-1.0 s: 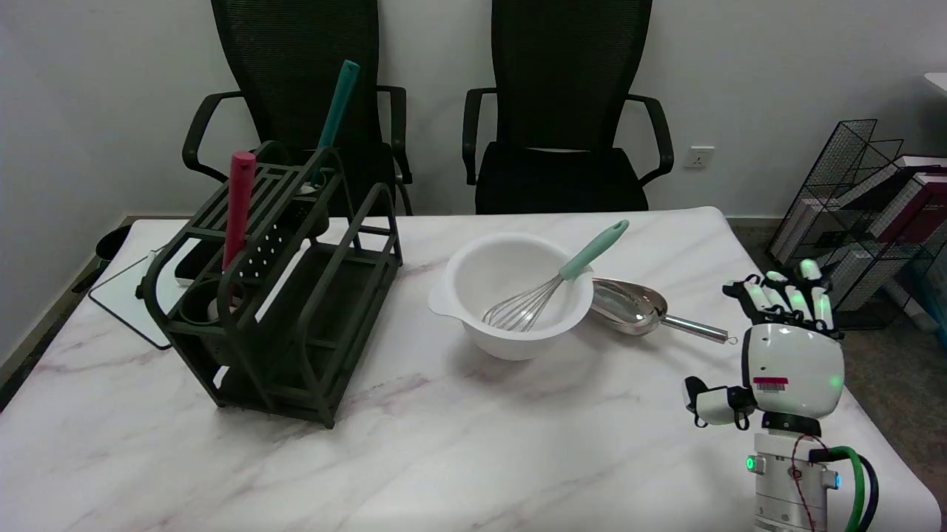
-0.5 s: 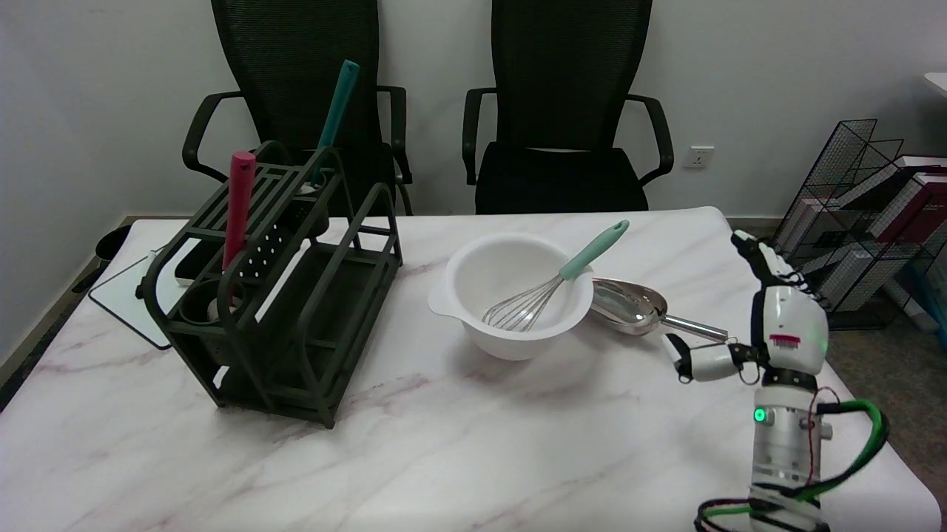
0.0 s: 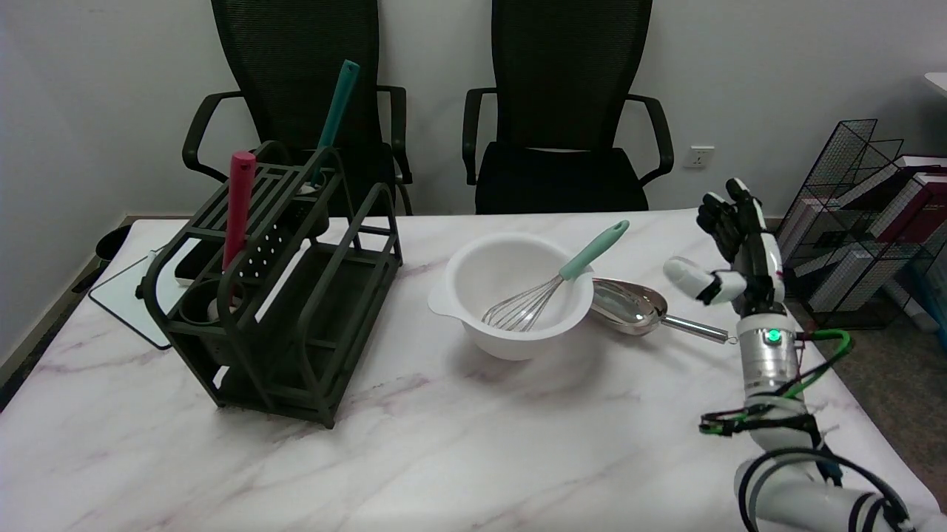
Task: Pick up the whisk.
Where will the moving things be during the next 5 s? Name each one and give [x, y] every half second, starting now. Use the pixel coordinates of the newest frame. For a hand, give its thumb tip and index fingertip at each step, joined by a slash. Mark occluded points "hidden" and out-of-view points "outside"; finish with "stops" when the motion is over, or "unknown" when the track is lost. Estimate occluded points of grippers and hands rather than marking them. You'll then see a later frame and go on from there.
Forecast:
five-fingered robot hand: [667, 266]/[732, 182] [734, 199]/[728, 177] [709, 184]/[677, 186] [680, 181]/[637, 195] [654, 179]/[610, 197] [632, 173]/[592, 189] [621, 170]/[584, 180] [618, 171]/[597, 194] [614, 171]/[610, 207] [611, 171]/[616, 222] [596, 170]/[604, 221]

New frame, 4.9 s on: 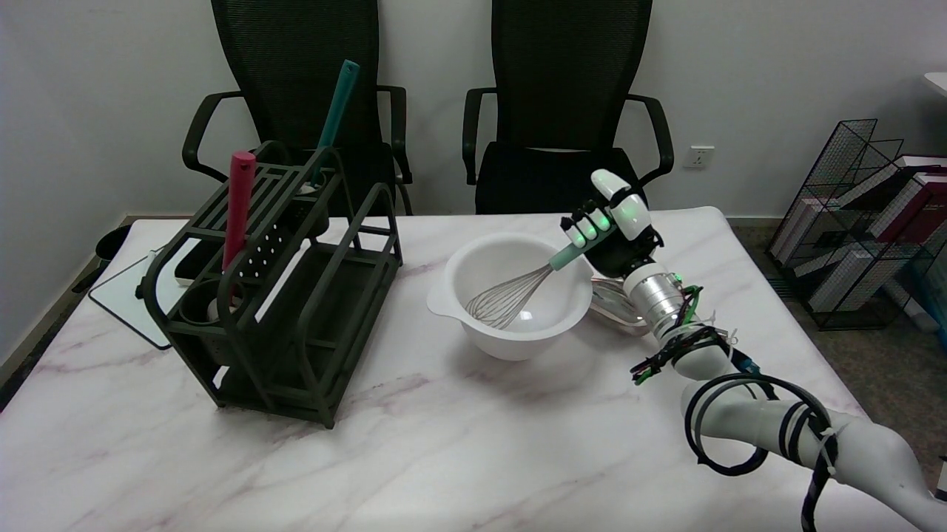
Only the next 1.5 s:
mint green handled whisk: [547, 266] [543, 259] [557, 238] [599, 210]
five-fingered robot hand: [596, 173]/[604, 223] [596, 157]/[604, 214] [632, 130]/[634, 196] [715, 96]/[700, 168]

